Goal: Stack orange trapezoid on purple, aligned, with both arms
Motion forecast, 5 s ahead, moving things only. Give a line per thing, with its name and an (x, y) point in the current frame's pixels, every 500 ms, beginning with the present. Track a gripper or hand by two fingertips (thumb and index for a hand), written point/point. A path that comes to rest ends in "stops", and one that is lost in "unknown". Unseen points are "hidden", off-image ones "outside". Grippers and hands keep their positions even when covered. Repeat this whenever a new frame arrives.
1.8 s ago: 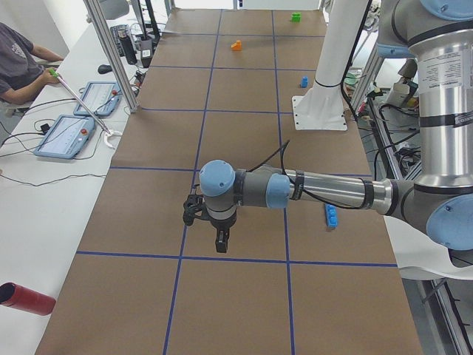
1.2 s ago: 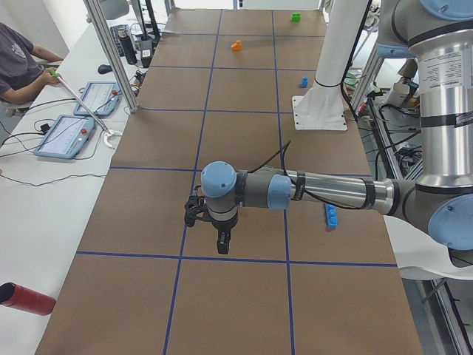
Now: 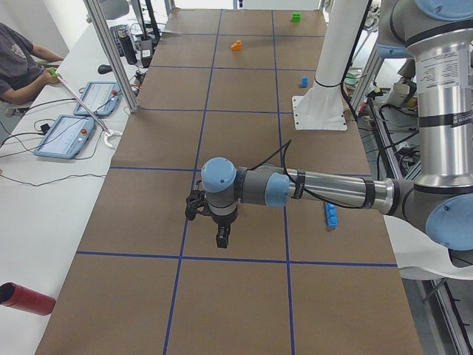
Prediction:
purple trapezoid block: hidden hidden (224, 204) (224, 204) (221, 189) (220, 173) (226, 146) (232, 118) (236, 104) (235, 107) (235, 109)
robot's left gripper: (225, 243)/(229, 218) (228, 222)/(232, 201) (235, 209)/(238, 190) (234, 210)/(237, 193) (234, 207)/(235, 200) (229, 174)/(230, 168) (244, 129)/(245, 124) (245, 107)/(245, 103) (242, 108)/(243, 104) stops

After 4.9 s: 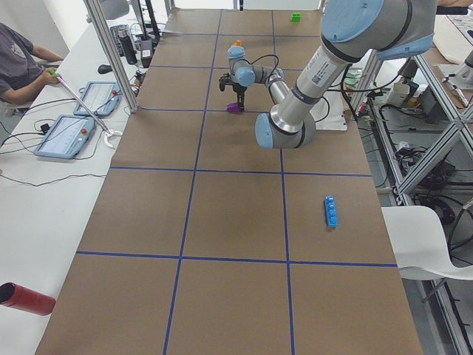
robot's left gripper: (242, 111)/(243, 107) (242, 111)/(242, 107) (237, 106)/(238, 95) (237, 105)/(238, 94) (237, 105)/(238, 94) (237, 104)/(238, 93) (237, 104)/(238, 93) (238, 106)/(238, 95) (238, 106)/(238, 95) (240, 113)/(240, 101) (240, 127)/(242, 115)
robot's right gripper: (241, 11)/(241, 7) (241, 12)/(241, 8) (242, 21)/(241, 17) (241, 37)/(240, 31) (238, 45)/(237, 39) (239, 49)/(238, 43) (236, 52)/(236, 48) (235, 51)/(235, 48) (236, 50)/(236, 47) (229, 51)/(229, 49) (227, 69)/(227, 66)

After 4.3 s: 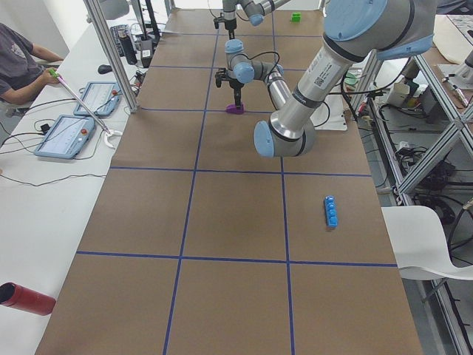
orange trapezoid block: hidden hidden (229, 84) (232, 92) (234, 98) hidden hidden hidden hidden hidden hidden
robot's left gripper: (239, 109)/(239, 97) (240, 121)/(241, 109) (241, 139)/(244, 126) (242, 144)/(245, 131) stops
robot's right gripper: (233, 50)/(232, 47) (226, 61)/(226, 59) (227, 82)/(227, 79) (230, 94)/(230, 91) (234, 98)/(234, 94) (235, 100)/(235, 96) (235, 100)/(235, 96) (235, 101)/(235, 97) (235, 103)/(235, 99) stops

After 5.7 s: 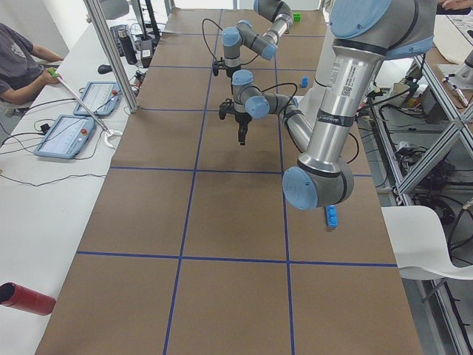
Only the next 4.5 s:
human hand on the left: (54, 73)/(58, 81) (54, 73)/(58, 81) (54, 73)/(58, 81) (54, 73)/(58, 81) (54, 73)/(58, 81) (54, 73)/(58, 81) (54, 73)/(58, 81) (50, 78)/(53, 86) (42, 88)/(42, 96) (34, 98)/(31, 106)
robot's left gripper: (243, 145)/(246, 132) (237, 155)/(242, 142) (223, 177)/(231, 161) (209, 223)/(220, 203) (208, 247)/(218, 224) (209, 250)/(219, 226) (210, 251)/(219, 227) (214, 254)/(223, 230) (214, 253)/(223, 229) (212, 246)/(222, 222)
robot's right gripper: (234, 97)/(234, 87) (232, 68)/(232, 60) (228, 43)/(228, 35) (233, 22)/(232, 15) (239, 15)/(239, 9) stops

